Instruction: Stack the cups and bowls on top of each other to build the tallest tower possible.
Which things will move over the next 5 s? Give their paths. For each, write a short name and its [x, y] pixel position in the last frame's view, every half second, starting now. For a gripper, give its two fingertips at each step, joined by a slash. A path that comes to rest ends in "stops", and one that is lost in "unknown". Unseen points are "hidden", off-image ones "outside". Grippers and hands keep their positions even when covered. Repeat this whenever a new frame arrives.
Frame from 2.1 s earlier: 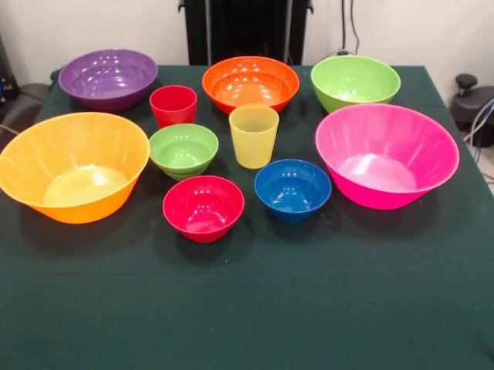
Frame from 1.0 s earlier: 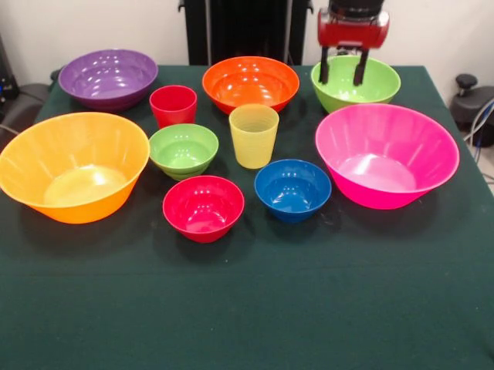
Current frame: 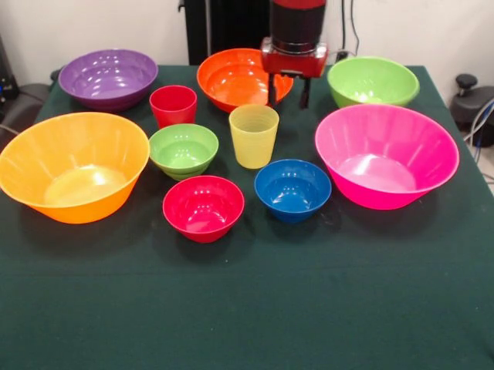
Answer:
gripper: [302, 107]/[279, 105] [287, 113]/[264, 111] [302, 114]/[278, 113] [313, 115]/[288, 114] [313, 114]/[287, 113] [318, 107]/[292, 106] [324, 102]/[297, 101] [326, 107]/[297, 106] [322, 115]/[292, 113] [314, 120]/[284, 118] [307, 116]/[277, 114]

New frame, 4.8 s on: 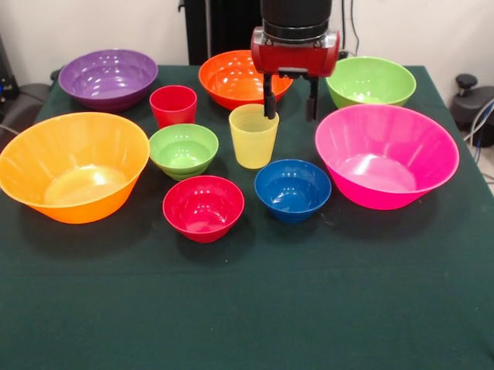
yellow cup: [254, 136] [254, 136] [254, 136] [254, 136] [256, 131] [256, 123] [254, 120] [252, 120] [251, 120] stops
gripper: [309, 120]/[278, 118] [303, 109]/[274, 107] [298, 100]/[271, 98] [294, 117]/[269, 114] [294, 122]/[269, 120] [292, 123]/[268, 120] [290, 125]/[267, 122] [286, 129]/[262, 127] stops

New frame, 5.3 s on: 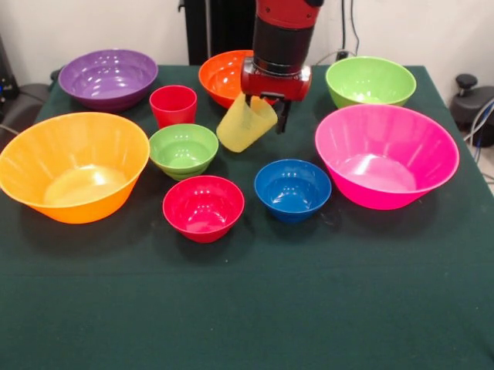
yellow cup: [246, 122] [226, 123] [206, 118] [197, 123] [209, 129] [228, 140] [235, 131] [241, 117] [258, 130] [293, 164] [327, 205]
small green bowl: [184, 152] [181, 153] [178, 155] [180, 167] stops
gripper: [277, 132]/[253, 129] [250, 130]/[226, 126] [231, 131]/[221, 129] [218, 132]/[218, 132] [233, 137]/[233, 137] [253, 147]/[253, 147] [260, 140]/[260, 140] [267, 121]/[267, 121] [283, 139]/[283, 139] [320, 170]/[320, 170] [357, 216]/[357, 216]

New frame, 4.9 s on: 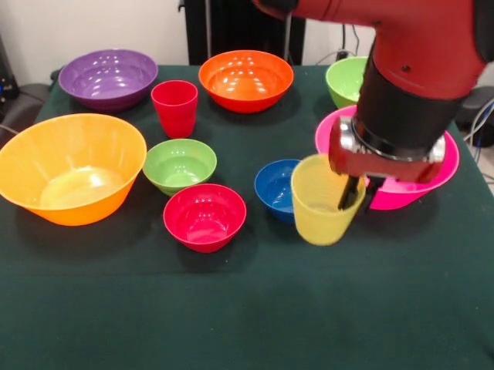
yellow cup: [327, 199] [323, 254] [316, 280] [313, 275] [321, 272] [303, 254] [288, 242] [295, 225] [316, 197] [312, 172] [299, 170]
small blue bowl: [293, 190] [293, 190] [293, 190] [293, 190] [293, 190] [293, 190] [293, 190] [291, 184] [287, 170] [282, 160] [279, 156]
gripper: [356, 215]/[356, 215] [353, 271]/[353, 271] [343, 296]/[343, 296] [340, 290]/[340, 290] [349, 286]/[349, 286] [327, 267]/[327, 267] [308, 258]/[308, 258] [318, 240]/[318, 240] [340, 210]/[340, 210] [334, 183]/[334, 183] [316, 180]/[316, 180]

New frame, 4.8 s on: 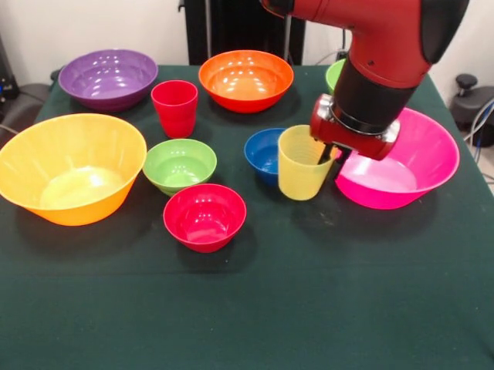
yellow cup: [306, 162] [291, 178] [287, 214] [286, 221] stops
gripper: [328, 178]/[328, 178] [312, 193]/[312, 193] [307, 233]/[307, 233] [306, 244]/[306, 244] [305, 245]/[305, 245] [304, 246]/[304, 246] [304, 246]/[304, 246] [324, 252]/[295, 241] [329, 254]/[300, 244] [323, 255]/[293, 244] [330, 236]/[298, 224]

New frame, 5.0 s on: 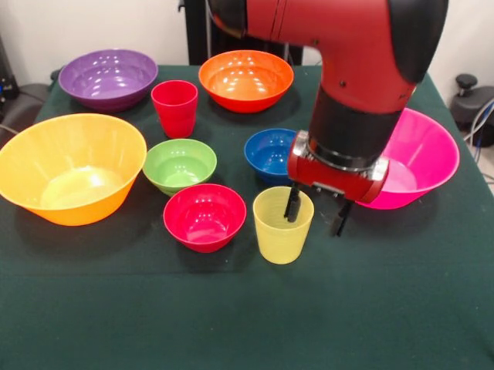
small blue bowl: [279, 156] [279, 156] [279, 156] [279, 156] [279, 156] [279, 156] [279, 156] [279, 156] [279, 156] [280, 155] [285, 147]
gripper: [329, 237]/[297, 226] [350, 214]/[314, 202] [367, 172]/[330, 160] [365, 126]/[333, 116] [341, 115]/[314, 105] [316, 108]/[292, 99] [283, 114]/[260, 103] [263, 122]/[240, 110] [267, 137]/[243, 126] [250, 162]/[226, 152] [252, 158]/[228, 150]

